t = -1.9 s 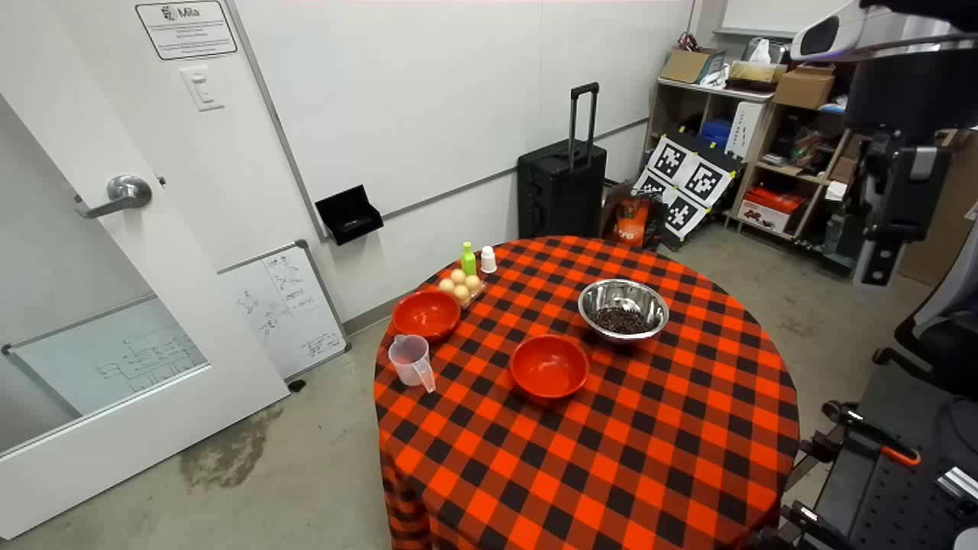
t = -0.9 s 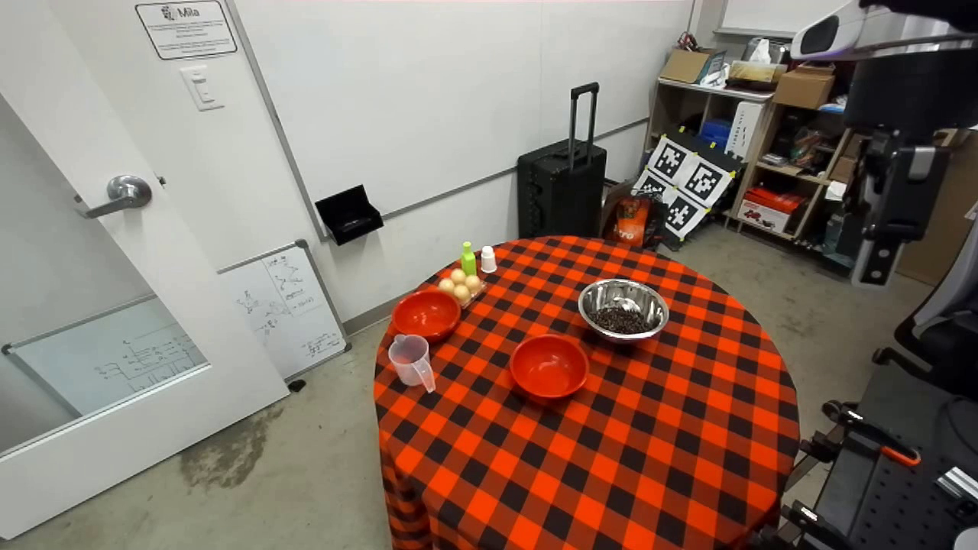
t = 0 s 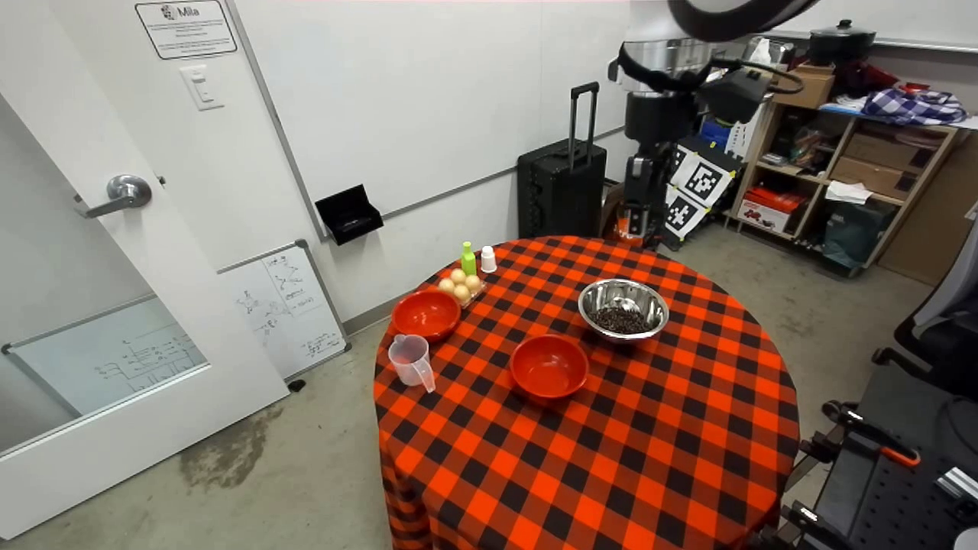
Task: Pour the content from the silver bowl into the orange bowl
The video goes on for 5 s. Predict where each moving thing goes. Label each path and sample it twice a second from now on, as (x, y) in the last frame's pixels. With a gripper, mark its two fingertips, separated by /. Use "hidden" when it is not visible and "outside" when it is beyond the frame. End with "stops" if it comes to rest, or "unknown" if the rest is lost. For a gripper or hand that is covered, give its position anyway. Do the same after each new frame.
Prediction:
silver bowl: (623, 310) (623, 310) (623, 310) (623, 310) (623, 310) (623, 310) (609, 315) (594, 321) (589, 320) (584, 319) (579, 318)
dark brown beans: (620, 321) (620, 321) (620, 321) (620, 321) (620, 321) (620, 321) (607, 327) (592, 333) (586, 332) (581, 331) (577, 331)
gripper: (658, 208)/(639, 234) (616, 223)/(593, 243) (638, 255)/(616, 272) (667, 281)/(641, 295) (675, 307)/(641, 315) (686, 322)/(650, 325) (654, 331)/(639, 331) (630, 328)/(628, 328) (629, 328)/(626, 328) (627, 330)/(609, 328) (625, 333)/(589, 330)

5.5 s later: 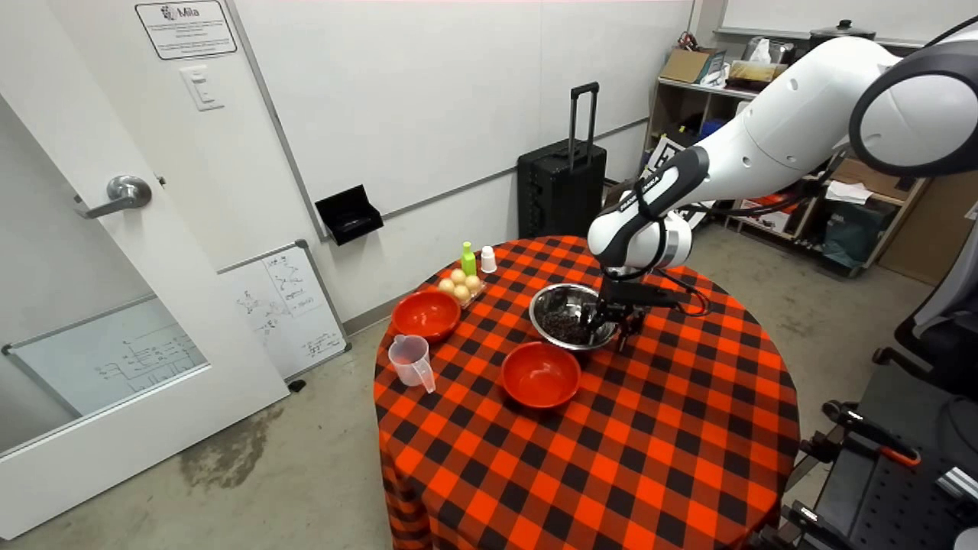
silver bowl: (575, 316) (567, 326) (565, 316) (564, 293) (564, 273) (570, 279) (579, 302) (567, 335) (556, 340) (549, 335) (547, 332)
dark brown beans: (573, 330) (567, 339) (565, 328) (566, 305) (569, 284) (576, 291) (584, 314) (572, 344) (560, 348) (555, 344) (550, 351)
gripper: (619, 349)/(591, 347) (605, 343)/(597, 342) (601, 327)/(599, 327) (598, 299)/(596, 298) (599, 268)/(596, 268) (599, 257)/(597, 258) (604, 269)/(602, 271) (580, 298)/(579, 301) (566, 300)/(566, 303) (557, 287)/(557, 290) (545, 283)/(545, 286)

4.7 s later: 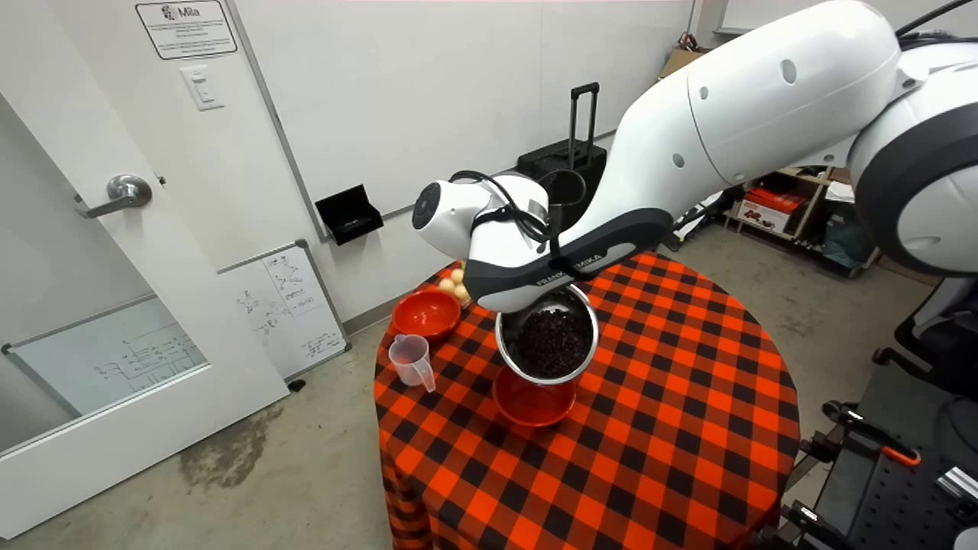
silver bowl: (547, 333) (547, 332) (547, 331) (547, 330) (545, 329) (543, 329) (540, 329) (537, 329) (536, 325) (538, 318) (543, 310)
dark brown beans: (553, 342) (549, 355) (545, 368) (541, 381) (539, 388) (536, 395) (535, 400) (535, 400) hidden hidden hidden
gripper: (554, 286)/(554, 289) (542, 280)/(542, 283) (540, 276)/(541, 279) (543, 281)/(544, 284) (542, 279)/(543, 282) (541, 274)/(541, 277) (539, 274)/(540, 277) (535, 274)/(536, 277) (533, 271)/(534, 274) (529, 264)/(530, 267) (535, 256)/(536, 259)

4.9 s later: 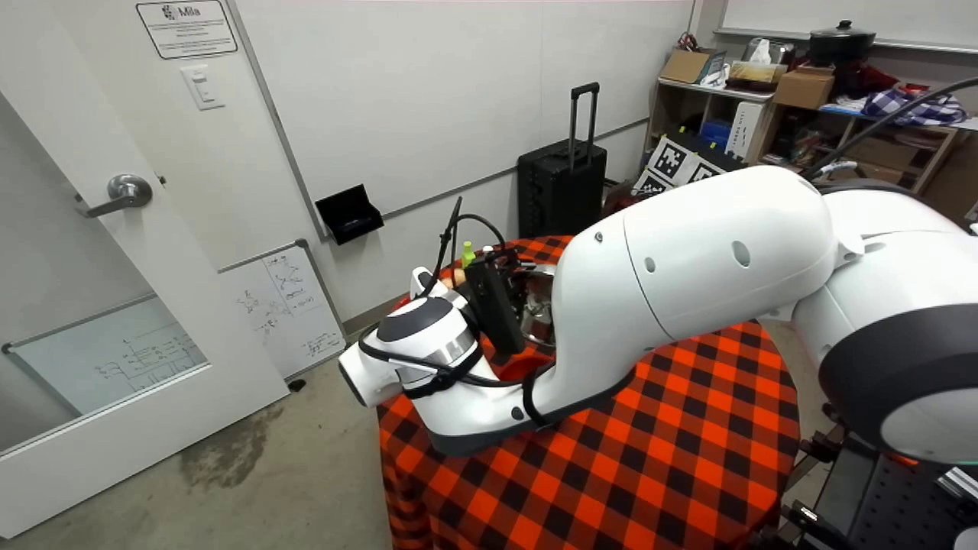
silver bowl: (541, 312) (554, 302) (567, 292) (576, 290) (576, 304) (575, 305) (575, 305) (574, 310) stops
gripper: (533, 259)/(534, 262) (559, 218)/(560, 222) (588, 219)/(588, 222) (588, 261)/(587, 263) (597, 285)/(596, 286) (598, 294)/(597, 295) (604, 298)/(602, 299) (603, 302)/(601, 303) (604, 311)/(601, 312) (609, 303)/(591, 309) (602, 252)/(576, 264)

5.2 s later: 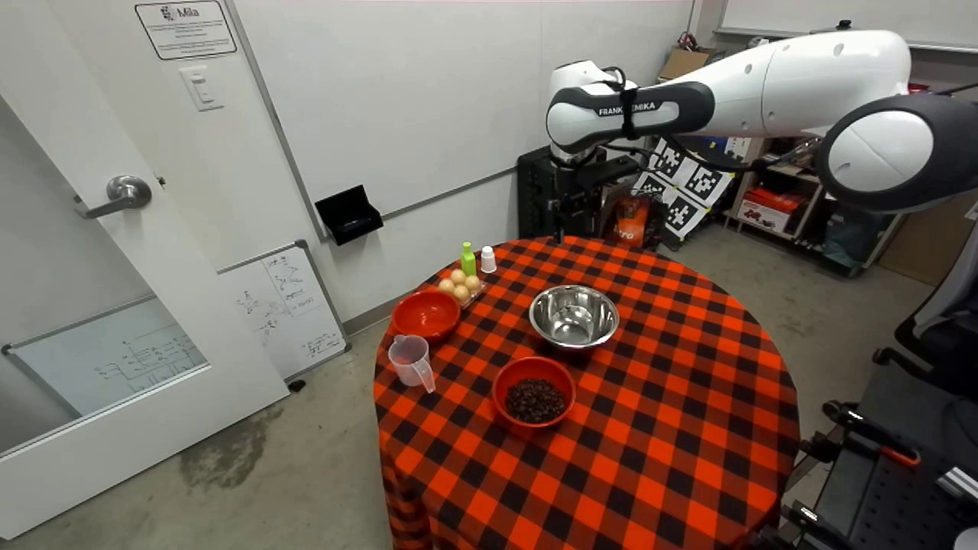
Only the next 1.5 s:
gripper: (591, 232)/(564, 245) (562, 213)/(529, 224) (572, 205)/(537, 216) (615, 188)/(580, 207)

